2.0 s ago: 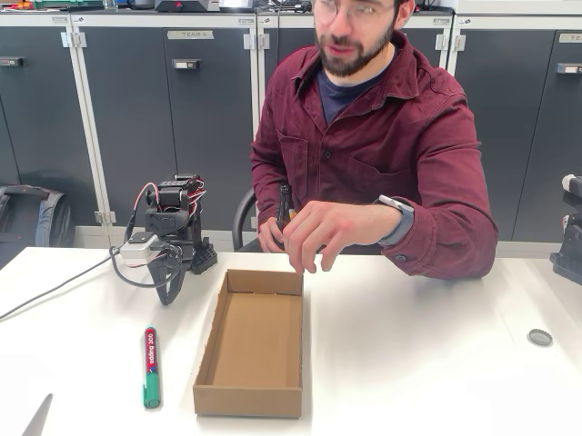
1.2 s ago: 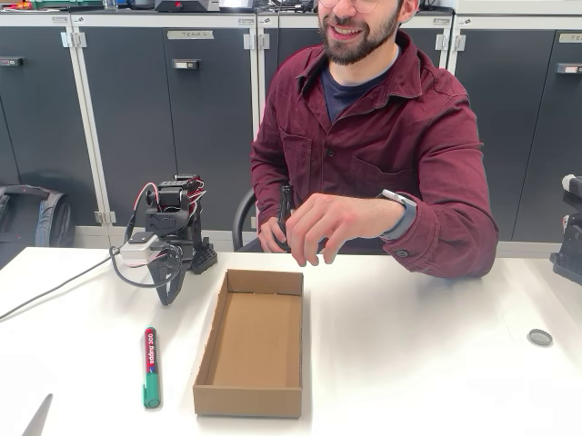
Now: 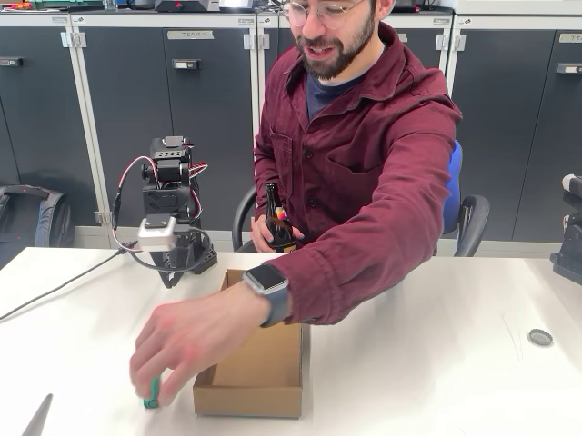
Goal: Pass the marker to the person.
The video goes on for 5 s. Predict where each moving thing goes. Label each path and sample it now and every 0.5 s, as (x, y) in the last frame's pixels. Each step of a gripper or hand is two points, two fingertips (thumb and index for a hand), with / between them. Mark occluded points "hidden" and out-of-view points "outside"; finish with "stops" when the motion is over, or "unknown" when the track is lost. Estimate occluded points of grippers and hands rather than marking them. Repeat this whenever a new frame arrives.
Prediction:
green-capped marker: (151, 368) (151, 368) (151, 368) (149, 371) (151, 380) (152, 389) (150, 390) (141, 381) (142, 406) (130, 393) (128, 404)
hand with smartwatch on the right: (165, 404)/(145, 397) (136, 424)/(123, 417) (137, 434)/(120, 429) (136, 434)/(121, 424) (140, 434)/(120, 429) (143, 434)/(119, 434) (143, 434)/(123, 433) (135, 434)/(117, 425) (142, 434)/(112, 434) (139, 434)/(109, 434) (229, 357)/(192, 340)
gripper: (170, 289)/(170, 289) (152, 295)/(152, 295) (141, 311)/(145, 311) (135, 327)/(152, 328) (135, 335)/(153, 337) (162, 331)/(180, 331) (159, 338)/(180, 338) (132, 348)/(153, 350) (135, 360)/(156, 361) (128, 373)/(151, 375) (115, 389)/(139, 392)

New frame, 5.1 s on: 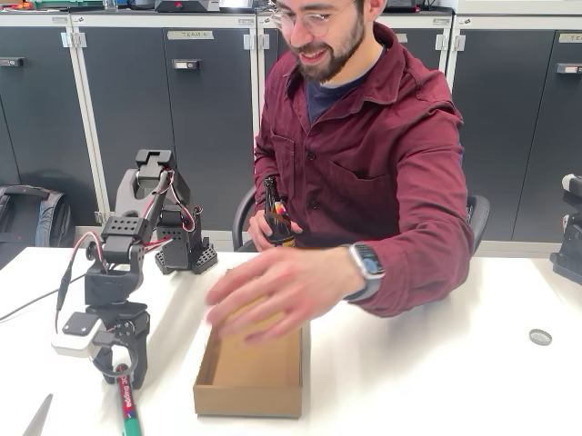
green-capped marker: (127, 406) (93, 407) (119, 383) (145, 359) (172, 335) (194, 326) (216, 317) (228, 285) (231, 231) (298, 225) (297, 235)
brown glass bottle: (279, 224) (283, 216) (285, 215) (287, 214) (289, 213) (291, 213) (293, 213) (291, 216) stops
hand with smartwatch on the right: (246, 341)/(208, 321) (333, 154)/(283, 197) (347, 183)/(285, 220) (361, 211)/(287, 244) (375, 239)/(289, 267) (367, 245)/(284, 271) (359, 252)/(279, 275) (326, 267)/(256, 309) (331, 258)/(249, 286) (354, 242)/(257, 265) (361, 236)/(261, 255)
hand, bare wrist on the left: (301, 231)/(271, 233) (300, 221)/(276, 222) (304, 220)/(278, 221) (307, 220)/(280, 220) (311, 219)/(282, 219) (313, 218)/(284, 219) (315, 216)/(286, 219) (312, 218)/(284, 221) stops
gripper: (113, 391)/(136, 394) (109, 393)/(118, 394) (135, 359)/(144, 359) (178, 322)/(186, 321) (182, 323)/(190, 322) (188, 318)/(197, 317) (213, 310)/(222, 308) (233, 287)/(241, 284) (231, 251)/(240, 247) (293, 232)/(300, 228) (292, 241)/(299, 236)

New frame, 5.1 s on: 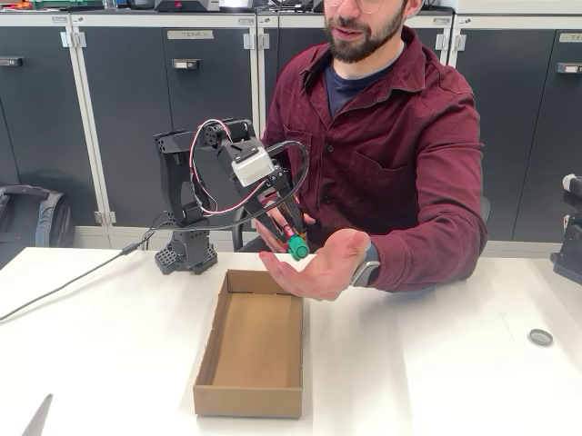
green-capped marker: (293, 238) (285, 244) (297, 262) (325, 281) (327, 275) (314, 255) (300, 242) (283, 240) (266, 237) (261, 232) (260, 233)
brown glass bottle: (292, 217) (293, 217) (293, 217) (293, 217) (292, 216) (291, 214) (292, 211) (294, 206) (296, 201) stops
hand with smartwatch on the right: (362, 235)/(261, 253) (351, 232)/(258, 251) (324, 241)/(258, 251) (318, 265)/(269, 265) (321, 265)/(280, 268) (313, 245)/(283, 258) (303, 233)/(279, 249) (290, 233)/(262, 240) (276, 233)/(246, 231) (272, 226)/(246, 224) (272, 226)/(249, 221)
hand, bare wrist on the left: (315, 222)/(286, 225) (316, 222)/(287, 225) (316, 222)/(287, 225) (315, 221)/(287, 225) (314, 219)/(287, 225) (313, 216)/(285, 225) (314, 212)/(286, 222) (316, 207)/(289, 213) (318, 203)/(292, 203) (316, 202)/(290, 203) (314, 202)/(289, 204)
gripper: (290, 241)/(297, 237) (283, 244)/(291, 240) (277, 247)/(291, 238) (276, 254)/(306, 237) (270, 257)/(295, 244) (265, 254)/(289, 241) (266, 251)/(290, 239) (256, 254)/(278, 244) (255, 258)/(269, 252) (256, 260)/(265, 256) (254, 260)/(265, 255)

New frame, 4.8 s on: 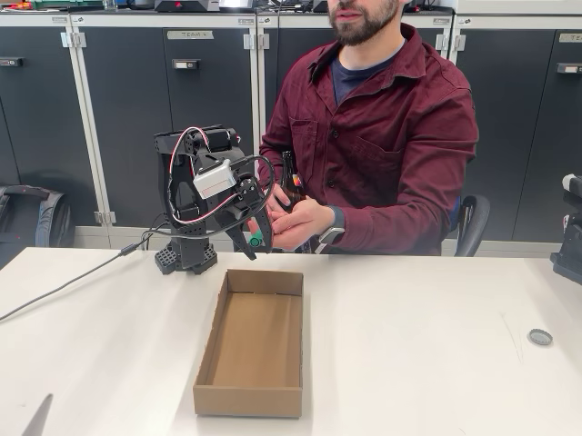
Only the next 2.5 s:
green-capped marker: (261, 234) (259, 230) (259, 234) (263, 230) (266, 226) (270, 223)
hand with smartwatch on the right: (273, 227)/(249, 223) (271, 223)/(249, 220) (270, 227)/(246, 222) (270, 224)/(252, 224) (270, 220)/(257, 226) (270, 217)/(262, 228)

